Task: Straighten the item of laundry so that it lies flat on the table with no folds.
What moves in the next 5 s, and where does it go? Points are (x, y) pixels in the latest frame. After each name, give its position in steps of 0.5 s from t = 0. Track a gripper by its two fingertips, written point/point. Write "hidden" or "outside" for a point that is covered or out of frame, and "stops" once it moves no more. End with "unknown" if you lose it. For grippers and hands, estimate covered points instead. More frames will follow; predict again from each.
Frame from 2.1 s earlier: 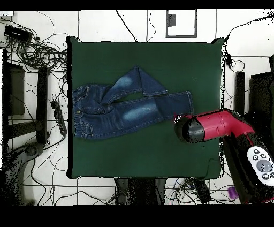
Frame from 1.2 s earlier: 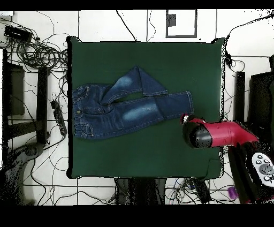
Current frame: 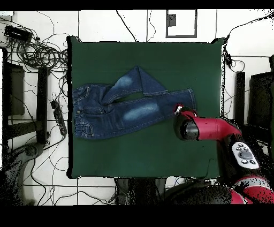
blue denim jeans: (126, 107) (131, 105) (134, 105) (136, 104) stops
gripper: (181, 105)/(188, 108) (194, 99)/(200, 104) (200, 97)/(206, 102) (202, 96)/(208, 100) (205, 95)/(212, 99) (204, 97)/(211, 101) (199, 105)/(207, 109) (189, 104)/(197, 108) (172, 102)/(180, 107) (165, 102)/(172, 106) (162, 100)/(168, 105)

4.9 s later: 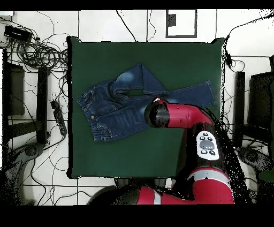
gripper: (162, 100)/(169, 105) (159, 99)/(165, 103) (159, 97)/(165, 102) (157, 89)/(163, 95) (152, 84)/(159, 90) (155, 78)/(161, 84) (151, 78)/(157, 84) (141, 78)/(147, 83) (135, 74)/(141, 79) (146, 76)/(152, 82) (153, 78)/(159, 84)

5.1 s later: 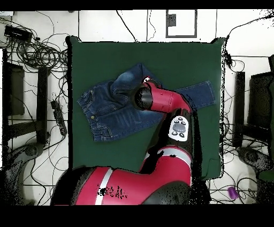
gripper: (154, 78)/(160, 84) (154, 79)/(160, 84) (150, 79)/(156, 84) (146, 74)/(152, 79) (152, 69)/(157, 75) (156, 71)/(162, 77) (153, 77)/(158, 83) (137, 88)/(143, 94) (140, 87)/(146, 93) (147, 93)/(153, 99) (149, 92)/(155, 97)

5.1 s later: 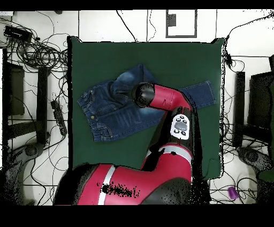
gripper: (149, 92)/(155, 97) (149, 91)/(155, 97) (161, 89)/(167, 95) (185, 89)/(191, 95) (175, 91)/(181, 96) (163, 96)/(170, 99) (159, 94)/(167, 97) (162, 89)/(171, 92) (162, 89)/(171, 91) (162, 89)/(170, 91) (163, 92)/(172, 94)

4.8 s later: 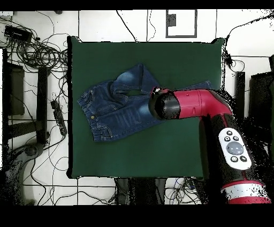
gripper: (162, 90)/(171, 92) (166, 96)/(175, 99) (171, 101)/(179, 105) (176, 107)/(184, 110) (166, 93)/(174, 97) (150, 82)/(157, 87) (147, 70)/(153, 75) (154, 64)/(160, 69) (159, 64)/(165, 70) (181, 72)/(187, 78) (188, 81)/(194, 86)

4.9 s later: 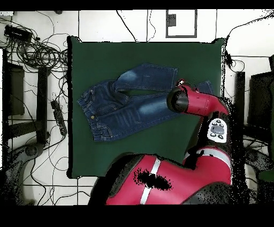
blue denim jeans: (139, 102) (139, 102) (139, 102) (139, 102) (139, 102) (139, 102) (140, 102) (141, 102) (142, 101) (143, 99) (144, 98)
gripper: (189, 81)/(195, 86) (181, 78)/(187, 83) (169, 78)/(175, 83) (168, 78)/(173, 83) (167, 78)/(173, 84) (168, 78)/(174, 83) (171, 78)/(177, 83) (176, 78)/(183, 82) (180, 74)/(187, 78) (187, 64)/(194, 67) (193, 60)/(200, 64)

